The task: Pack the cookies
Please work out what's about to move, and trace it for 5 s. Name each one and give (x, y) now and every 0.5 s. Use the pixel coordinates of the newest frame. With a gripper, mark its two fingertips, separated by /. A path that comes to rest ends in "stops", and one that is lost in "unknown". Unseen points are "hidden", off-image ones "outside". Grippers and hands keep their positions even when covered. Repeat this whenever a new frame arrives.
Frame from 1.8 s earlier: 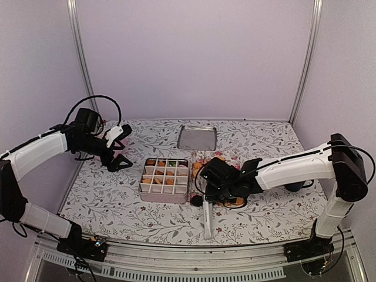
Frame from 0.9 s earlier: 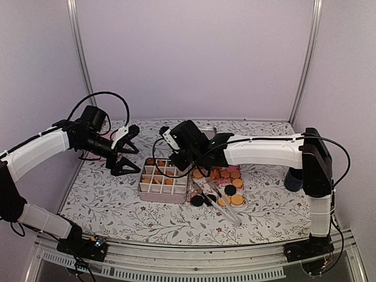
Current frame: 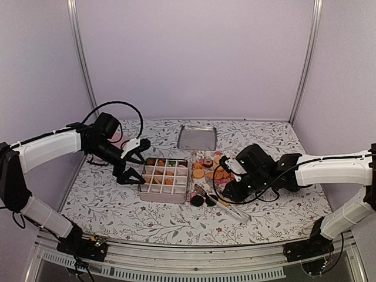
white-handled metal tongs: (222, 201) (222, 201) (222, 200) (222, 200) (222, 200) (222, 199) (210, 190) (187, 175) (180, 174) (179, 168) (181, 153)
robot's left gripper: (145, 164)/(145, 183) (147, 164)/(146, 184) (147, 165)/(146, 185) (148, 167)/(146, 187) (148, 167)/(146, 188) (148, 168)/(146, 188) (155, 163)/(150, 186) (162, 157)/(157, 177) (159, 168)/(156, 178) (156, 180)/(156, 180) (156, 172)/(156, 172)
robot's right gripper: (223, 194)/(229, 190) (224, 201)/(229, 198) (227, 206)/(229, 204) (225, 200)/(230, 196) (228, 202)/(235, 197) (232, 203)/(234, 202) (224, 182)/(224, 182) (203, 177)/(203, 177) (193, 174)/(193, 174) (193, 177)/(195, 174) (196, 126)/(220, 110)

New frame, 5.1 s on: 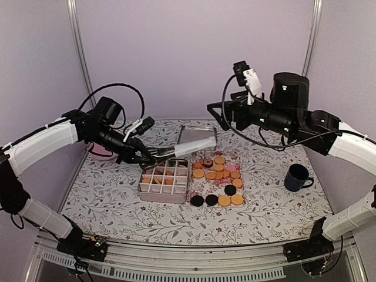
white-handled metal tongs: (181, 150) (172, 125) (170, 118) (169, 117) (167, 121) (166, 123) (168, 125) (184, 131) (213, 139) (227, 143) (230, 146)
robot's left gripper: (154, 161)/(154, 161) (149, 139)/(149, 139) (147, 134)/(147, 134) (146, 136)/(146, 136) (145, 139)/(145, 139) (145, 140)/(145, 140) (145, 139)/(144, 139) (141, 132)/(144, 138) (115, 125)/(129, 140) (116, 131)/(130, 145) (119, 133)/(132, 147)
robot's right gripper: (207, 108)/(230, 98) (200, 111)/(212, 108) (176, 113)/(180, 111) (173, 112)/(175, 111) (183, 115)/(182, 115) (176, 117)/(176, 117) (173, 117)/(172, 117) (180, 124)/(181, 124) (214, 134)/(218, 132) (224, 141)/(230, 139) (223, 144)/(229, 141)

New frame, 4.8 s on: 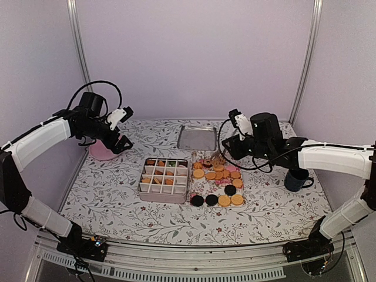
white-handled metal tongs: (228, 145) (233, 147) (235, 151) (234, 151) (233, 150) (232, 149) (218, 141) (179, 152) (175, 154) (183, 157) (184, 155)
round orange cookie: (225, 174) (225, 174) (225, 174) (224, 173) (224, 172) (223, 170) (210, 162) (178, 173) (177, 176) (182, 181) (181, 182)
robot's left gripper: (119, 132)/(132, 146) (121, 135)/(133, 150) (123, 135)/(135, 150) (123, 136)/(135, 152) (122, 136)/(134, 153) (123, 137)/(135, 153) (123, 136)/(135, 153) (115, 148)/(127, 163) stops
robot's right gripper: (222, 143)/(229, 140) (230, 145)/(238, 142) (231, 149)/(240, 147) (228, 144)/(236, 142) (227, 148)/(234, 146) (228, 148)/(232, 148) (220, 137)/(224, 136) (170, 149)/(174, 147) (171, 154)/(175, 151) (176, 156)/(179, 153) (174, 157)/(181, 150)

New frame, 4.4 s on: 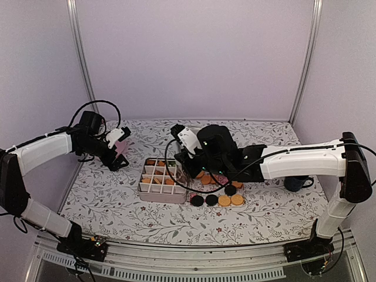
white-handled metal tongs: (183, 157) (184, 155) (189, 154) (206, 155) (223, 156) (223, 157) (222, 156) (195, 153) (167, 150) (148, 151) (143, 159)
round orange cookie: (213, 179) (213, 179) (213, 179) (213, 179) (213, 179) (211, 180) (208, 181) (185, 178) (163, 176) (147, 177) (144, 185)
round orange cookie: (206, 179) (206, 179) (206, 179) (206, 179) (206, 179) (203, 181) (199, 184) stops
robot's right gripper: (176, 156)/(179, 153) (174, 157)/(181, 151) (192, 148)/(199, 142) (222, 151)/(230, 148) (223, 151)/(230, 149) (221, 153)/(228, 152) (222, 152)/(226, 151) (217, 146)/(221, 144) (179, 125)/(184, 123) (141, 150)/(144, 147) (139, 158)/(142, 155)

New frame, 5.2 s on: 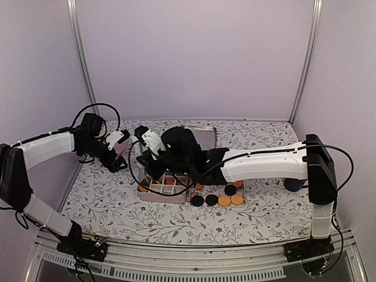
white-handled metal tongs: (140, 162) (159, 152) (186, 150) (201, 157) (201, 160) (202, 162) (203, 163) (204, 160) (206, 156) (202, 161) (200, 165)
robot's right gripper: (138, 159)/(141, 156) (140, 157)/(145, 153) (190, 142)/(197, 139) (201, 153)/(208, 150) (198, 158)/(207, 154) (198, 159)/(207, 155) (201, 161)/(210, 158) (201, 162)/(209, 160) (206, 157)/(211, 155) (203, 155)/(209, 153) (196, 163)/(205, 159)

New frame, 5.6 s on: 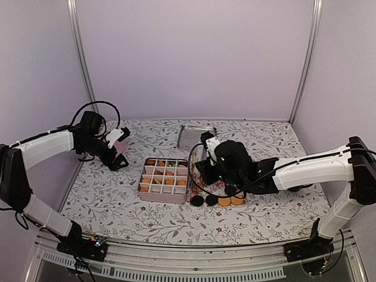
white-handled metal tongs: (199, 168) (191, 166) (209, 156) (216, 151) (216, 150) (216, 150) (215, 140) (199, 127) (153, 112) (154, 106) (154, 103)
robot's left gripper: (115, 151)/(127, 165) (115, 151)/(127, 165) (116, 150)/(128, 164) (119, 151)/(130, 165) (120, 151)/(131, 166) (120, 151)/(131, 166) (121, 152)/(132, 167) (138, 136)/(147, 149) (152, 128)/(150, 134) (152, 131)/(147, 133) (151, 137)/(149, 137)
robot's right gripper: (195, 165)/(205, 161) (197, 168)/(206, 163) (201, 164)/(203, 163) (211, 138)/(218, 137) (217, 146)/(223, 143) (221, 152)/(225, 149) (224, 149)/(225, 149) (207, 126)/(208, 126) (161, 123)/(161, 123) (159, 116)/(159, 116) (156, 116)/(156, 116)

